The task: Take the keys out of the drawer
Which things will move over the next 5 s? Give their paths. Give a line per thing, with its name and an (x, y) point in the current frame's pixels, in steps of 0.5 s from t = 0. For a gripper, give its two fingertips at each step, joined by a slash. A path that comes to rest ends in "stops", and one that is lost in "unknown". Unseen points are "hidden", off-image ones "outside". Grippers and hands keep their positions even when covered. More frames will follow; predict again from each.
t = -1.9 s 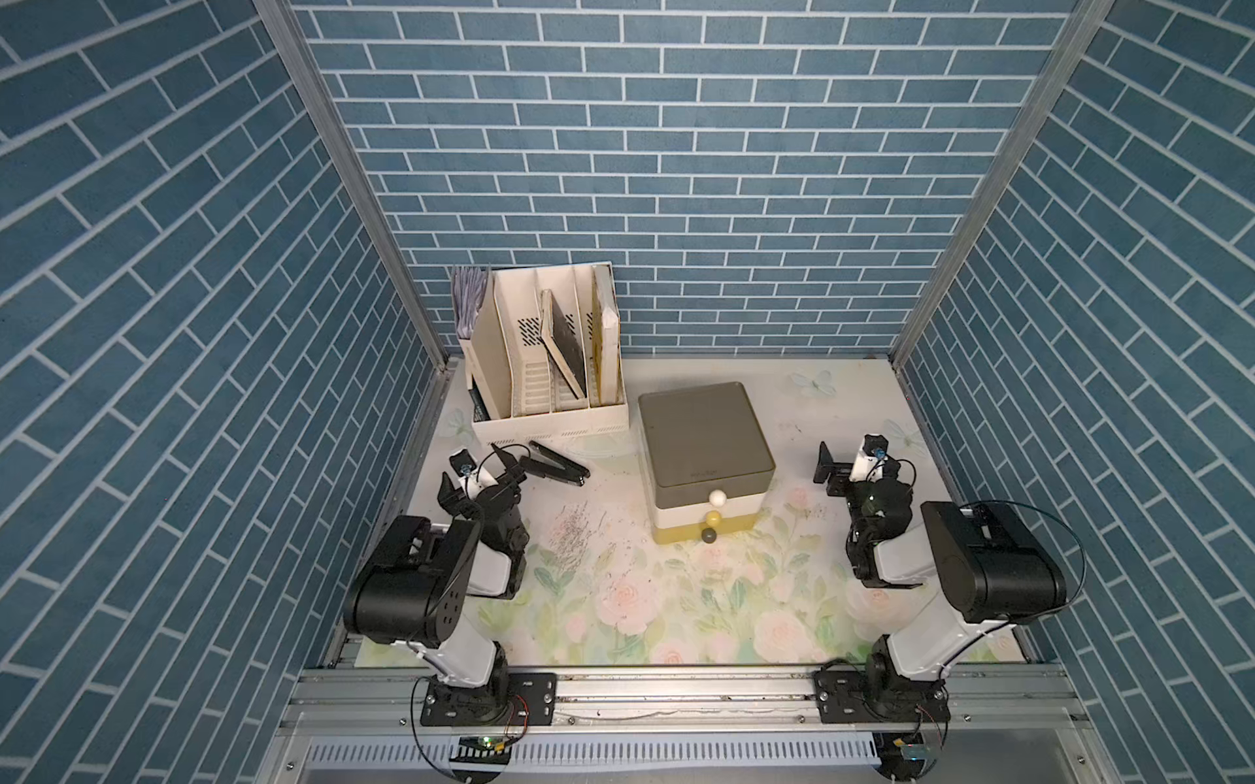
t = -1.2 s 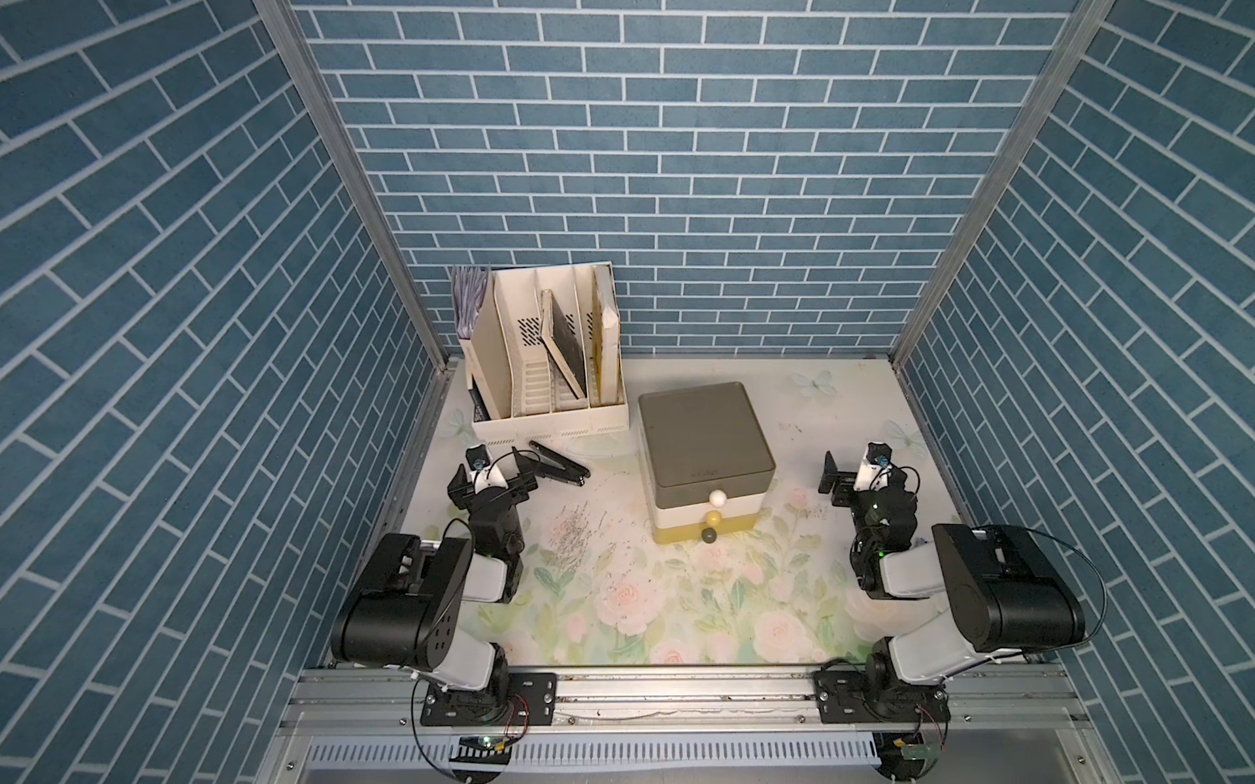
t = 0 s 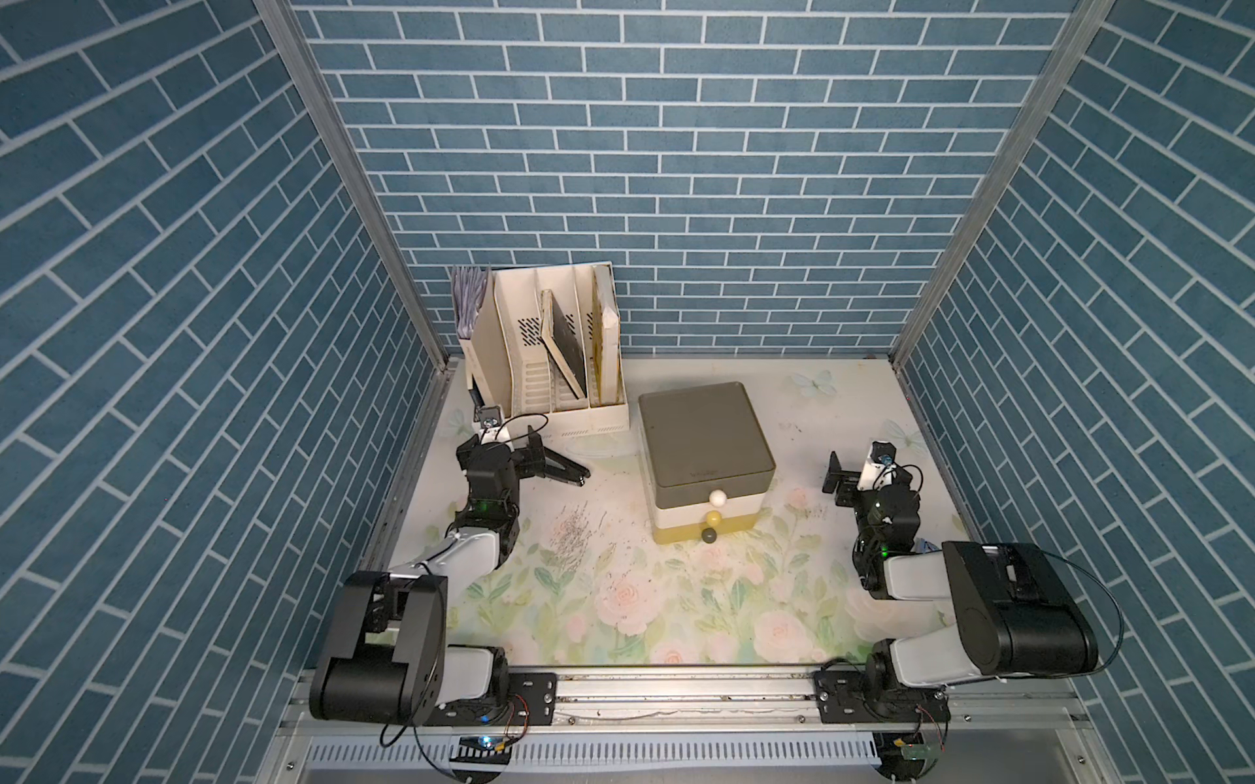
left gripper: (475, 435)/(531, 427) (490, 439)/(545, 435) (534, 439)/(574, 439) (566, 452)/(599, 452) (587, 465)/(614, 463) (599, 473)/(625, 467) (620, 482)/(642, 475) (636, 482)/(656, 475) stops
right gripper: (833, 451)/(882, 453) (839, 431)/(884, 435) (827, 425)/(865, 429) (811, 424)/(842, 426) (797, 428)/(823, 432) (787, 436)/(811, 440) (773, 445)/(795, 451) (761, 460)/(781, 466) (748, 468)/(768, 474) (743, 456)/(763, 462) (737, 443)/(757, 449)

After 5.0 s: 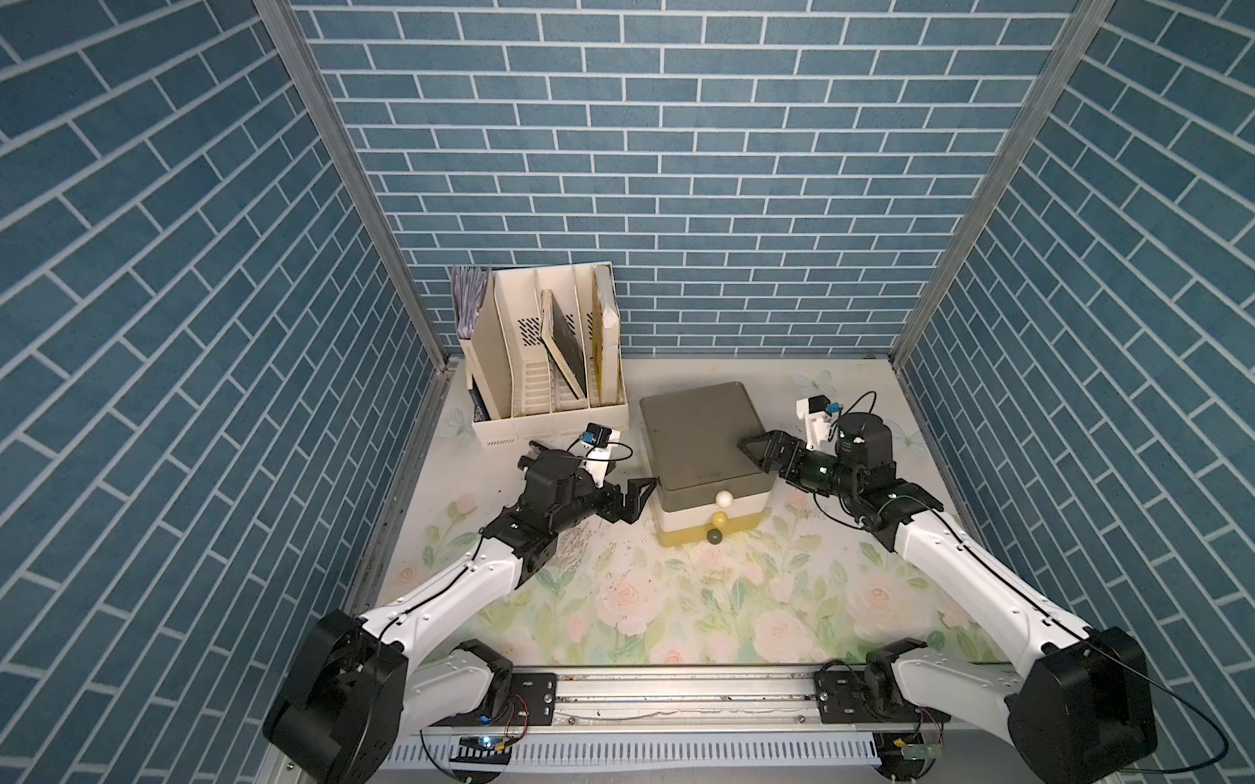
left gripper: (639, 486)/(659, 478) (641, 488)/(661, 480) (641, 490)/(661, 482) (641, 490)/(661, 482) (641, 490)/(661, 482) (644, 490)/(664, 482) (645, 492)/(665, 484) (647, 489)/(666, 483) (642, 486)/(662, 481) (634, 460)/(655, 454) (645, 435)/(664, 430)
right gripper: (737, 443)/(757, 449) (737, 435)/(757, 441) (747, 441)/(767, 447) (753, 468)/(773, 474) (737, 468)/(755, 476) (731, 465)/(749, 473) (730, 455)/(747, 463) (734, 454)/(752, 462) (751, 456)/(770, 463) (769, 450)/(788, 456) (786, 442)/(804, 450)

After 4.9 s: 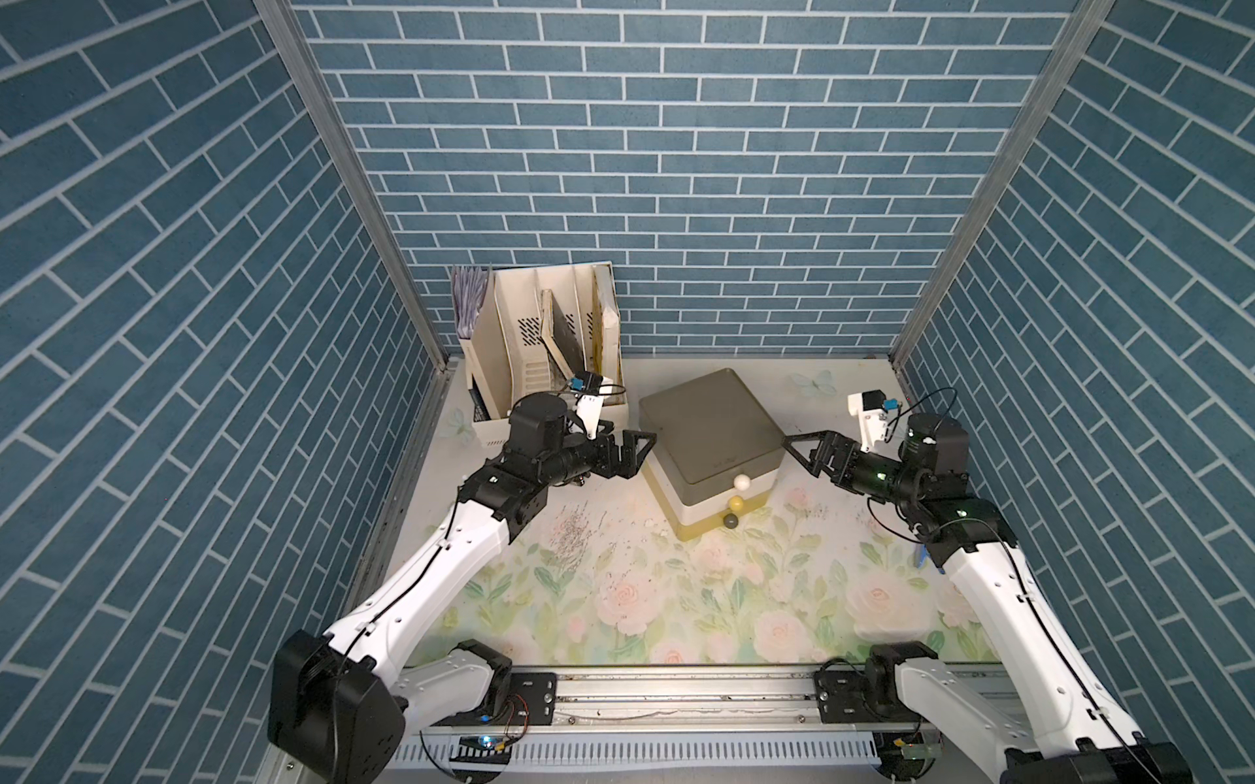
grey drawer with cream knob: (718, 441) (718, 441) (718, 441) (718, 441) (718, 441) (718, 441) (718, 441) (718, 441) (718, 442) (725, 452) (740, 475)
left gripper: (637, 439)/(657, 433) (675, 417)/(692, 416) (698, 425)/(714, 425) (708, 429)/(722, 429) stops
right gripper: (784, 439)/(802, 447) (794, 455)/(810, 461) (767, 492)/(780, 500) (757, 492)/(769, 500) (752, 487)/(764, 496) (746, 485)/(758, 489) (739, 486)/(750, 479) (735, 480)/(747, 474) (736, 480)/(745, 474) (744, 491)/(751, 485) (758, 518)/(766, 510)

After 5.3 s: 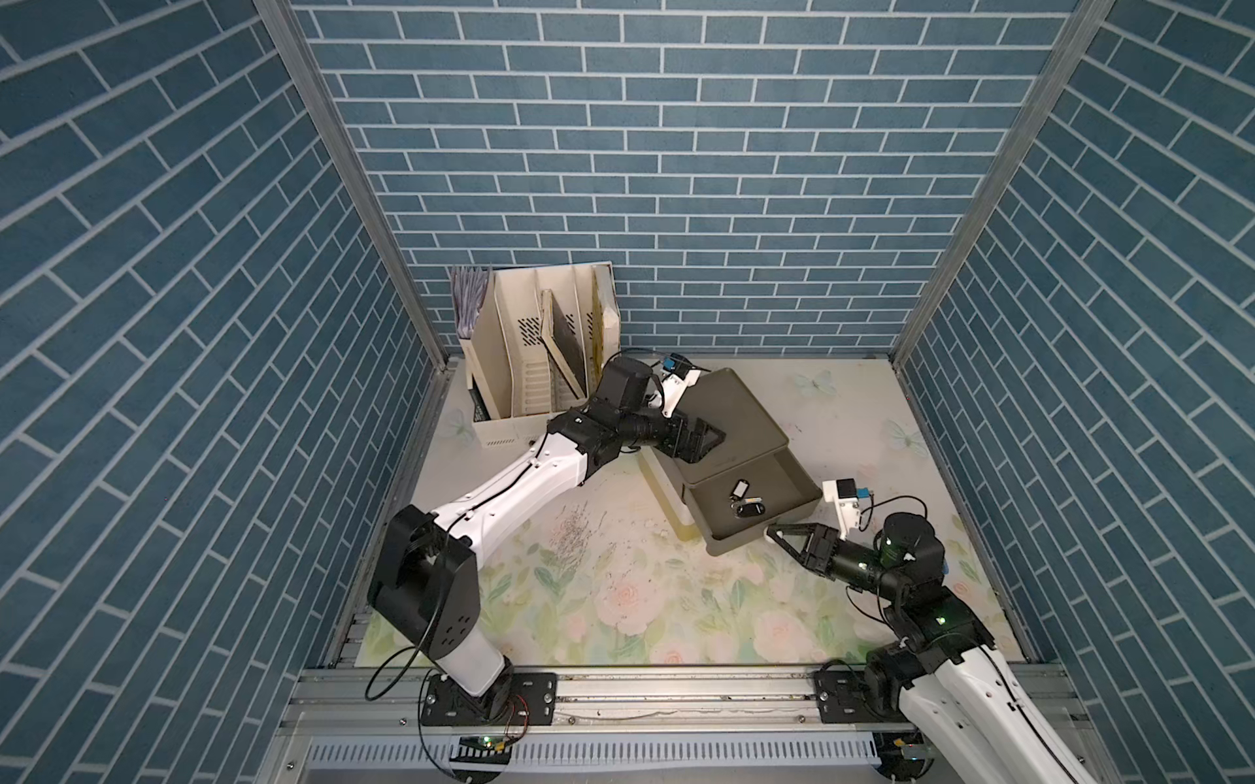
right gripper: (767, 533)/(775, 525) (773, 546)/(781, 539) (777, 554)/(785, 546) (773, 554)/(785, 548) (755, 532)/(768, 532) (737, 510)/(751, 517) (733, 514)/(747, 521) (733, 519)/(747, 526) (735, 520)/(748, 525) (741, 516)/(752, 520) (749, 504)/(761, 508)

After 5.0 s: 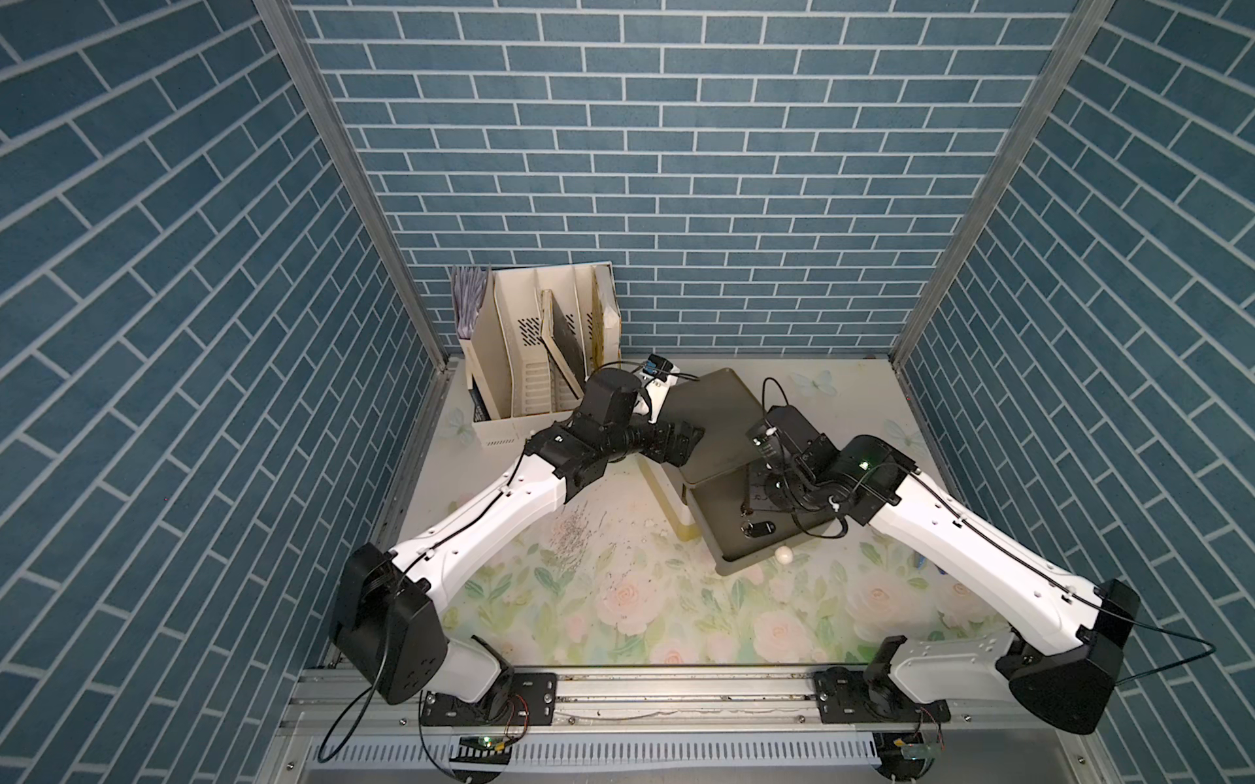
silver and black key fob: (749, 508) hidden hidden hidden (750, 500) (782, 460) (832, 425) (837, 455) (822, 480) stops
left gripper: (690, 431)/(706, 429) (690, 432)/(706, 430) (687, 438)/(703, 436) (684, 441)/(700, 439) (686, 441)/(701, 439) (692, 437)/(708, 436) (702, 432)/(718, 431) (713, 438)/(726, 438) stops
right gripper: (749, 504)/(761, 508) (740, 516)/(754, 519) (738, 517)/(751, 519) (739, 516)/(749, 518) (745, 502)/(754, 506) (779, 460)/(786, 466) (830, 423)/(835, 433) (833, 453)/(839, 461) (818, 478)/(824, 485) stops

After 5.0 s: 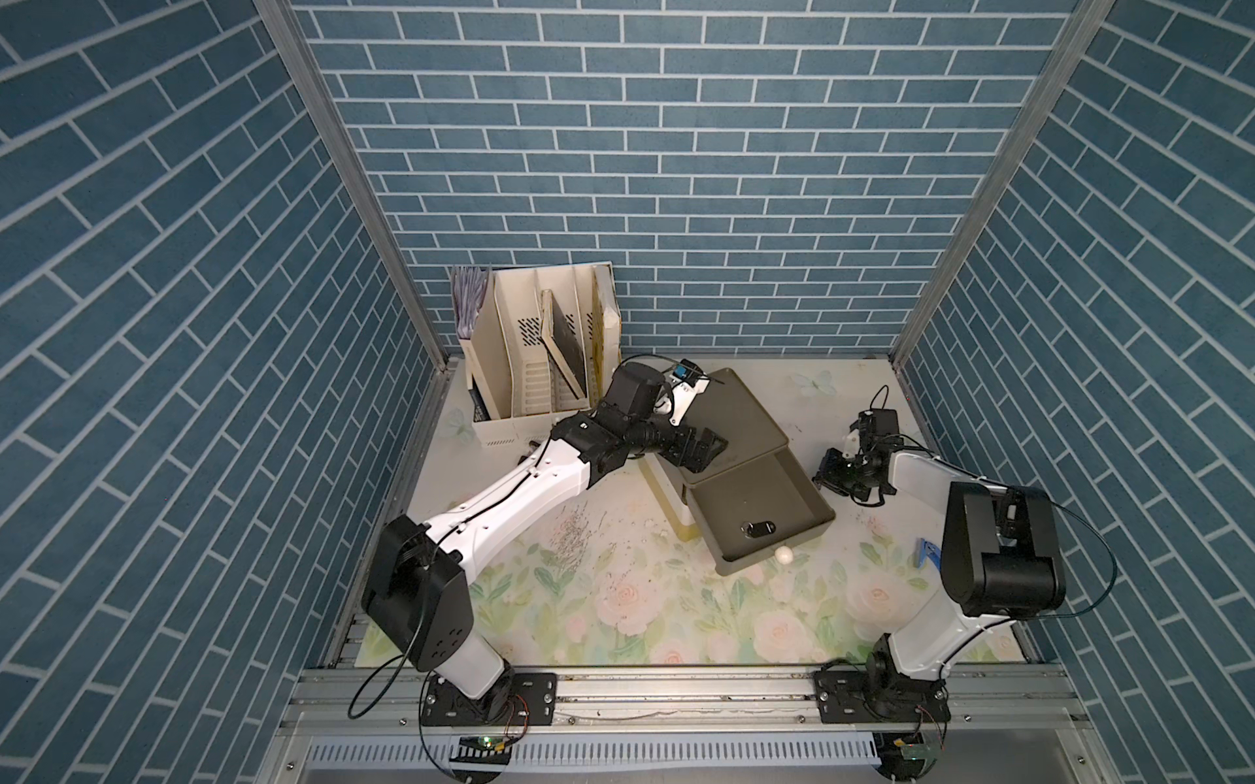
left gripper: (716, 443)/(730, 445) (714, 445)/(728, 447) (714, 444)/(728, 446) (713, 440)/(727, 440) (709, 434)/(723, 433) (700, 431)/(716, 429) (692, 432)/(708, 430) (691, 434)/(707, 432) stops
right gripper: (814, 476)/(820, 484) (814, 475)/(820, 485) (817, 471)/(823, 485) (823, 460)/(832, 474) (817, 435)/(829, 448) (784, 437)/(799, 448) (765, 465)/(780, 474) (744, 495)/(760, 502) (730, 522)/(747, 525) stops

